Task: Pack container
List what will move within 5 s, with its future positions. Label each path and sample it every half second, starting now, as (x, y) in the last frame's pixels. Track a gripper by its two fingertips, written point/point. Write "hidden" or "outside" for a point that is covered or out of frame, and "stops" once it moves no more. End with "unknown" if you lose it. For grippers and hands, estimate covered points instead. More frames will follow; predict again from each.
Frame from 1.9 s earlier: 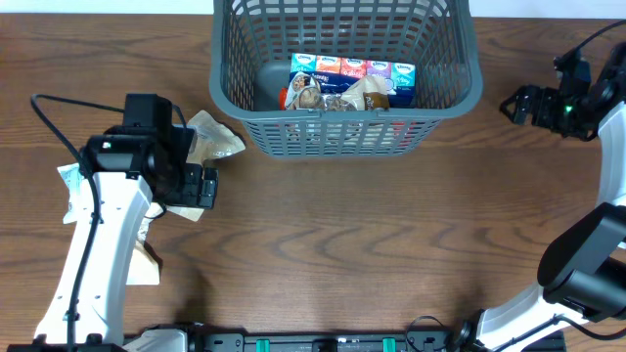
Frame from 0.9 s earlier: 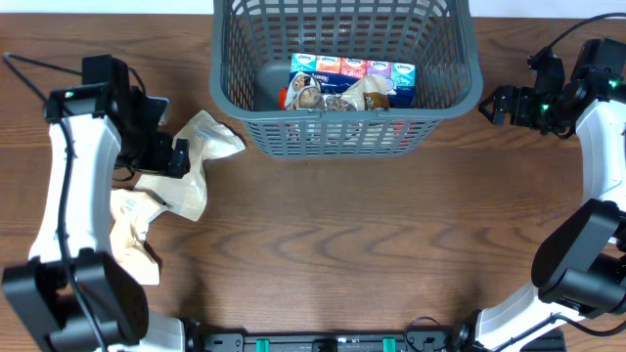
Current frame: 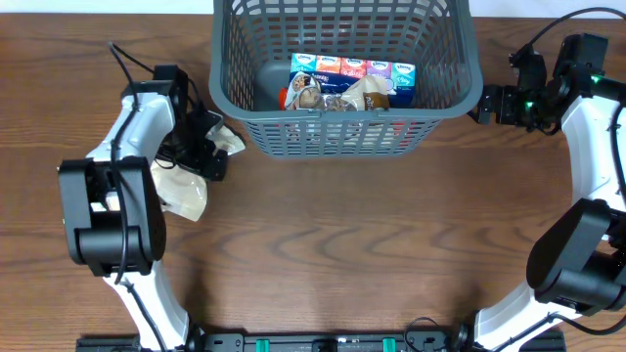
flat beige pouch: (191, 164) (191, 164) (190, 165) (188, 156) (168, 96) (158, 73) (213, 56) (268, 38) (290, 53) (305, 77) (319, 101)
robot's left gripper: (182, 156)/(219, 174) (178, 157)/(208, 170) (191, 164)/(195, 166) (186, 150)/(189, 150) (158, 102)/(161, 102) (147, 82)/(151, 83) (160, 35)/(165, 36) (246, 10)/(250, 14) (277, 40)/(279, 43) (283, 75)/(285, 78) (263, 53)/(294, 97)

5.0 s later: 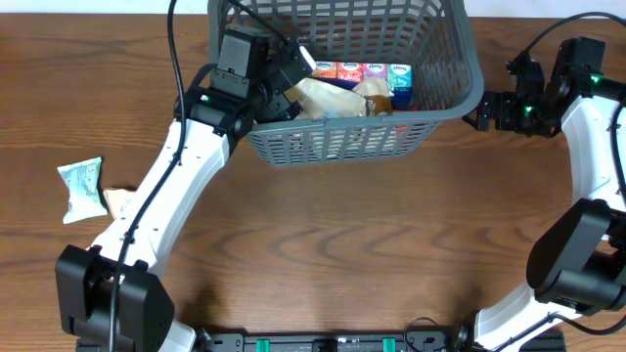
flat beige pouch: (319, 101) (305, 101) stops
robot's left gripper: (263, 53)/(294, 97) (246, 18)/(287, 64) (128, 42)/(195, 63) (61, 163)/(130, 155) (106, 209)/(165, 213) (108, 206)/(162, 216) (90, 200)/(142, 210) (98, 199)/(147, 210) (114, 223)/(160, 233) (105, 229)/(152, 237) (126, 230)/(137, 232)

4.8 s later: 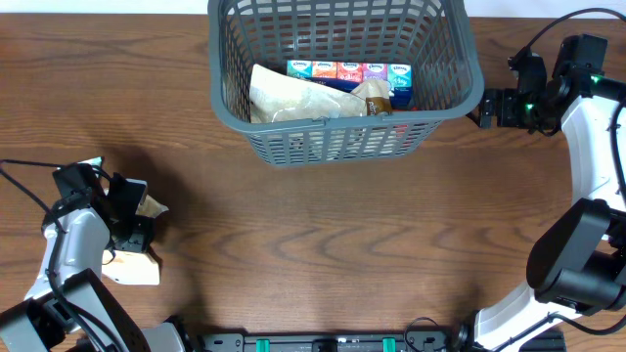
crumpled beige pouch: (133, 238) (140, 230) (147, 223) (136, 159) (159, 109) (234, 81) (293, 61) (289, 72) (285, 82) (283, 89) (283, 89)
robot's left gripper: (117, 229)/(146, 235) (131, 229)/(136, 229) (142, 217)/(143, 216) (126, 171)/(127, 171) (96, 57)/(97, 56) (230, 11)/(231, 11) (288, 37)/(289, 38) (295, 67)/(295, 67) (284, 41)/(305, 90) (215, 3)/(258, 55) outside/(71, 75)

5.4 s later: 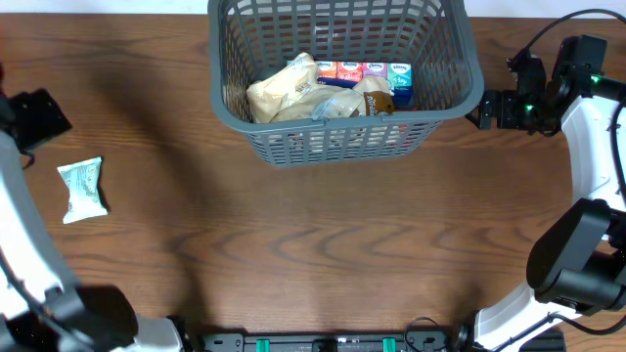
small teal packet: (82, 190) (82, 190) (82, 190) (83, 190) (84, 189) (85, 189) (92, 179) (121, 130) (150, 81) (217, 26) (300, 5)
robot's left gripper: outside/(51, 121) (69, 180)/(116, 160) (56, 201)/(105, 185) (49, 190)/(100, 178) (67, 199)/(113, 187) (78, 196)/(103, 189) (83, 195)/(96, 190) (95, 154)/(102, 152) (126, 105)/(135, 106) (199, 44)/(208, 49) outside
robot's right gripper: (469, 114)/(511, 116) (469, 114)/(511, 116) (469, 114)/(511, 116) (469, 114)/(510, 117) (468, 116)/(510, 118) (460, 116)/(501, 117) (460, 115)/(501, 116) (475, 105)/(519, 108) (498, 103)/(543, 111) stops

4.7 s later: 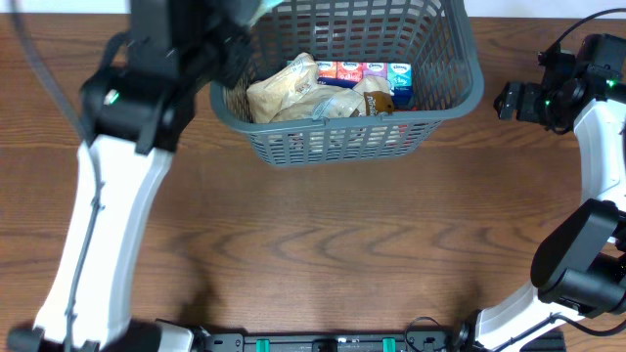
small teal packet: (254, 4) (331, 6) (353, 46) (377, 82) (396, 97) stops
robot's left gripper: (235, 12)/(243, 18) outside/(330, 2) (347, 51)/(350, 58) (340, 40)/(359, 90) (315, 21)/(342, 68) outside outside (31, 54)/(117, 54) (124, 167)/(192, 181) (148, 200)/(211, 221) (150, 200)/(213, 222)
robot's right gripper: (498, 104)/(543, 111) (497, 105)/(543, 113) (497, 106)/(542, 114) (496, 108)/(541, 116) (500, 97)/(546, 105) (520, 70)/(571, 76) (571, 47)/outside (550, 123)/(620, 138) (481, 202)/(540, 209) (443, 217)/(495, 213) (444, 214)/(496, 209)

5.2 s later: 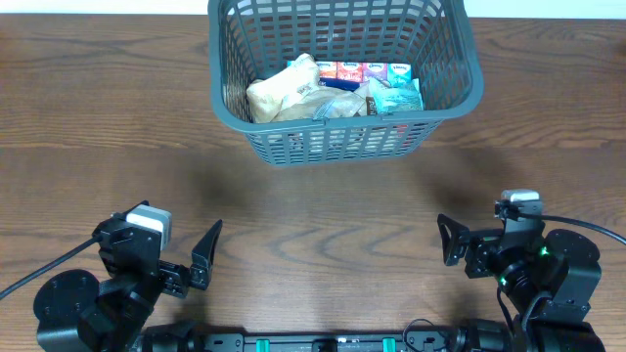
robot's right gripper: (443, 218)/(495, 214) (444, 220)/(496, 217) (454, 187)/(516, 169) (433, 191)/(490, 172) (435, 196)/(491, 183) (445, 199)/(500, 196) (461, 196)/(515, 204) (456, 198)/(511, 202) (451, 199)/(505, 200) stops

